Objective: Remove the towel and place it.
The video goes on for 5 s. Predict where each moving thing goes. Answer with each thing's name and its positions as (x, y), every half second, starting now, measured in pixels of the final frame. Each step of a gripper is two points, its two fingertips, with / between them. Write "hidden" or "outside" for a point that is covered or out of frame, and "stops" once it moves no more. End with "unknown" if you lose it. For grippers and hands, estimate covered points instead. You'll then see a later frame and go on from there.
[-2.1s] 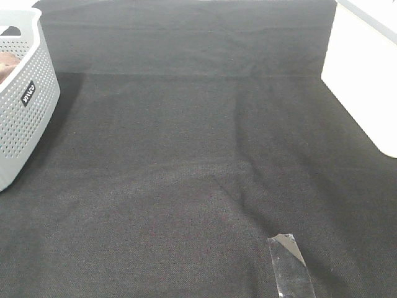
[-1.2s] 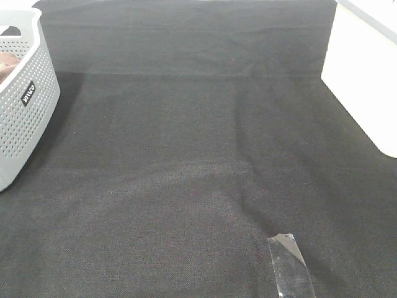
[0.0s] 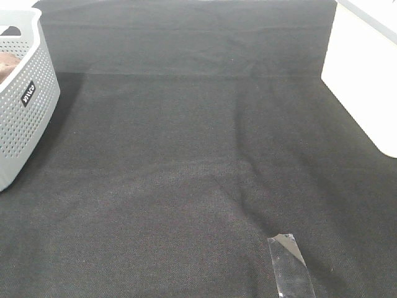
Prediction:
brown towel: (6, 67) (6, 67) (6, 67) (6, 67) (6, 67) (6, 67) (6, 67) (6, 67) (6, 67) (6, 64) (7, 59)

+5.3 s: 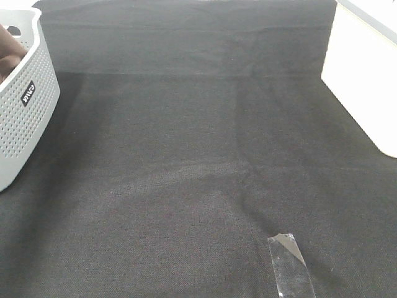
brown towel: (7, 56) (6, 51) (42, 53) (78, 41) (104, 43) (106, 43) (107, 44) (112, 50) (116, 54) (130, 57) (161, 60)
right gripper: outside outside (359, 83)/(362, 71) (288, 53)/(293, 38) (222, 72)/(235, 48) (176, 82)/(189, 55) (136, 91)/(149, 63) (145, 94)/(152, 80) (155, 94)/(157, 89) (161, 90)/(163, 85) outside

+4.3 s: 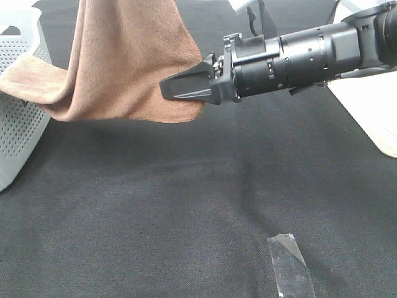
brown towel: (119, 56) (151, 59) (182, 62) (198, 39) (178, 26) (169, 21) (173, 20) (178, 19) (187, 21) (201, 27) (199, 28)

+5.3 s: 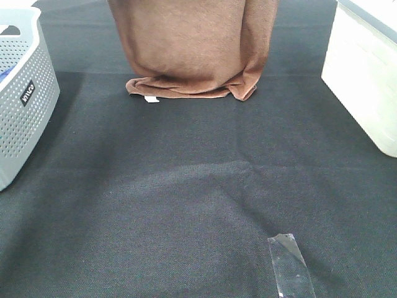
brown towel: (194, 28) (189, 33) (183, 65) (183, 115) (195, 187) (196, 208) stops
right gripper: outside outside outside (349, 84)/(346, 75) (364, 218)/(361, 211) (370, 289)/(366, 281) outside outside outside outside outside

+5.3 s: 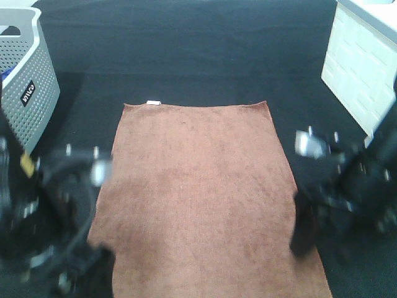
brown towel: (198, 210) (198, 210) (198, 210) (198, 210) (198, 210) (198, 210) (199, 208) (199, 204) (199, 200) (199, 197) (198, 193)
left gripper: outside outside (106, 137)/(54, 129) (127, 110)/(87, 108) (136, 120)/(99, 118) (140, 122)/(108, 121) (141, 116)/(118, 117) (140, 106)/(125, 108) (139, 97)/(132, 99) (141, 89)/(138, 91) (146, 82)/(144, 84)
right gripper: (297, 253)/(345, 259) (287, 158)/(334, 163) (279, 100)/(321, 106) (270, 99)/(304, 106) (252, 108)/(283, 113) (243, 112)/(273, 117) (243, 105)/(268, 109) (246, 94)/(262, 97) (250, 82)/(257, 84) (252, 74)/(255, 76) (253, 69)/(256, 70)

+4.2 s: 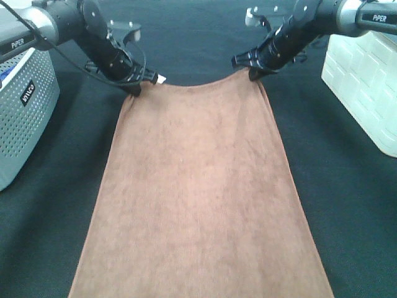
brown towel: (199, 199) (199, 195) (198, 192) (198, 189) (198, 191) (197, 195) stops
left gripper: (138, 93)/(135, 95) (143, 86)/(141, 88) (149, 80)/(146, 81) (153, 76)/(150, 78) (154, 84)/(150, 85) (155, 81)/(143, 83) (152, 68)/(132, 64) outside outside outside outside
right gripper: (251, 78)/(254, 79) (252, 72)/(255, 74) (253, 67)/(256, 68) (254, 65)/(258, 66) (257, 73)/(262, 74) (257, 72)/(270, 72) (253, 55)/(273, 52) outside outside outside outside

